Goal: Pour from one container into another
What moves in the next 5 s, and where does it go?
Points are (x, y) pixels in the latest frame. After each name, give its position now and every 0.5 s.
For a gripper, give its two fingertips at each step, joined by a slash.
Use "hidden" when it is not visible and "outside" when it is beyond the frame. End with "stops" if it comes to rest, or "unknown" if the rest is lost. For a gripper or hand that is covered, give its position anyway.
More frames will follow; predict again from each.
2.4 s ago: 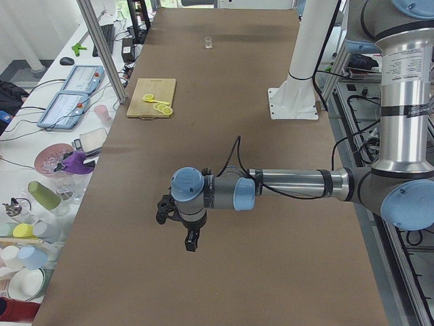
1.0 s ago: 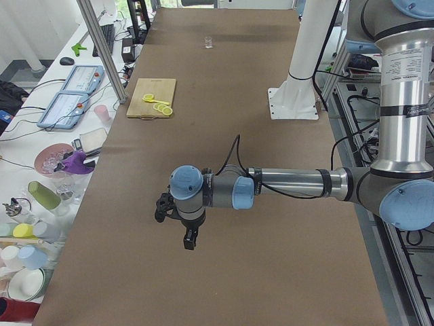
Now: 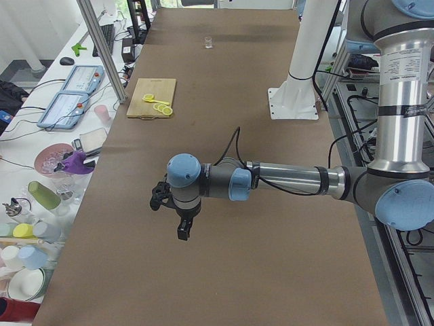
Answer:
robot's left gripper: (187, 235)/(194, 212) (179, 227)/(188, 204) (170, 219)/(180, 197) (162, 209)/(173, 188) (153, 191)/(165, 171) (153, 164)/(164, 146) (163, 144)/(172, 129) (175, 150)/(184, 135) (190, 162)/(197, 146) (195, 171)/(203, 155) (193, 174)/(199, 158)
robot's right gripper: (231, 2)/outside (230, 2)/outside (231, 2)/outside (231, 2)/outside (231, 2)/outside (232, 5)/outside (230, 5)/(225, 1) (227, 8)/(220, 4) (223, 14)/(215, 11) (213, 21)/(203, 18) (210, 26)/(200, 24)

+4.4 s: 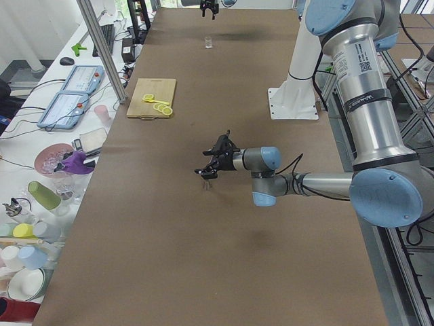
robot's left gripper: (195, 170)/(203, 154) (193, 173)/(200, 157) (192, 177)/(199, 162) (193, 179)/(200, 163) (194, 179)/(201, 163) (194, 175)/(201, 159) (195, 174)/(202, 158) (199, 178)/(206, 162) (202, 183)/(209, 166) (206, 183)/(212, 167) (209, 184)/(214, 168)
robot's right gripper: (213, 20)/(204, 18) (210, 26)/(200, 23) (210, 28)/(201, 26) (212, 34)/(202, 32) (214, 37)/(203, 35) (214, 38)/(204, 36) (215, 41)/(204, 38) (215, 43)/(205, 40) (215, 44)/(204, 42) stops

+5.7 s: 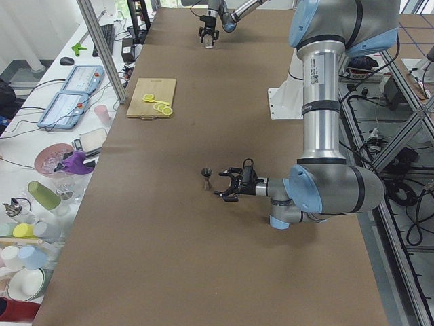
small clear glass cup: (208, 42) (207, 42) (206, 41) (206, 41) (203, 38) (201, 35) (201, 34) (202, 33) (203, 33) stops
robot's left gripper: (214, 192)/(219, 175) (216, 194)/(219, 177) (217, 194)/(219, 176) (217, 191)/(220, 174) (217, 189)/(220, 172) (217, 186)/(219, 170) (215, 185)/(217, 168) (211, 185)/(213, 168) (209, 184)/(210, 168) stops
robot's right gripper: (212, 46)/(202, 44) (210, 47)/(203, 45) (209, 47)/(203, 46) (208, 46)/(202, 45) (206, 45)/(200, 43) (203, 41)/(197, 40) (202, 38)/(195, 37) (202, 36)/(196, 35) (205, 39)/(198, 37) (205, 40)/(198, 39) (209, 40)/(202, 39)

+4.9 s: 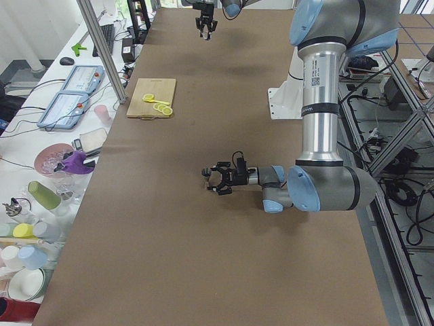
small clear glass cup: (206, 34) (205, 32) (205, 31) (205, 31) (204, 28) (203, 28) (203, 27) (202, 26) (203, 27) (203, 29) (204, 32)
steel jigger: (207, 179) (207, 179) (207, 179) (207, 179) (206, 178) (206, 174) (205, 160) (205, 136) (205, 118) (205, 103) (204, 89)
robot's left gripper: (207, 187)/(207, 170) (206, 185)/(206, 170) (205, 186)/(205, 171) (205, 186)/(205, 173) (204, 182)/(204, 177) (203, 180)/(203, 176) (203, 165)/(203, 162) (202, 140)/(203, 136) (206, 123)/(208, 120) (207, 109)/(209, 106) (202, 90)/(204, 88)
robot's right gripper: (208, 40)/(201, 39) (210, 41)/(203, 40) (206, 36)/(200, 35) (206, 36)/(200, 35) (205, 34)/(199, 32) (205, 33)/(198, 31) (204, 32)/(198, 30) (203, 31)/(197, 29) (204, 33)/(198, 31) (205, 35)/(199, 33) (206, 38)/(199, 37)

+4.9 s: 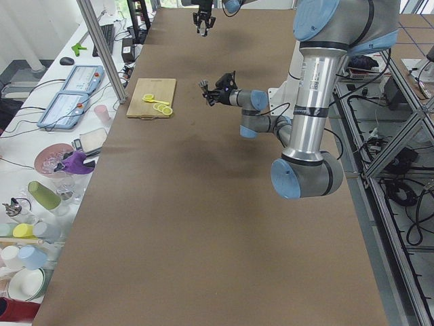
small clear glass cup: (203, 31) (204, 34) (204, 38) (203, 41) (201, 42) (200, 42) (200, 43) (201, 44) stops
steel jigger: (205, 92) (200, 82) (195, 73) (193, 68) hidden hidden hidden hidden hidden hidden hidden
robot's left gripper: (203, 95)/(206, 92) (197, 84)/(200, 82) (188, 82)/(191, 81) (190, 82)/(194, 81) (195, 77)/(199, 76) (201, 72)/(205, 72) stops
robot's right gripper: (205, 37)/(198, 35) (207, 42)/(200, 41) (206, 44)/(199, 43) (206, 47)/(199, 45) (204, 49)/(197, 47) (202, 51)/(195, 50) (202, 52)/(194, 50) (204, 53)/(196, 51) (206, 55)/(199, 55) stops

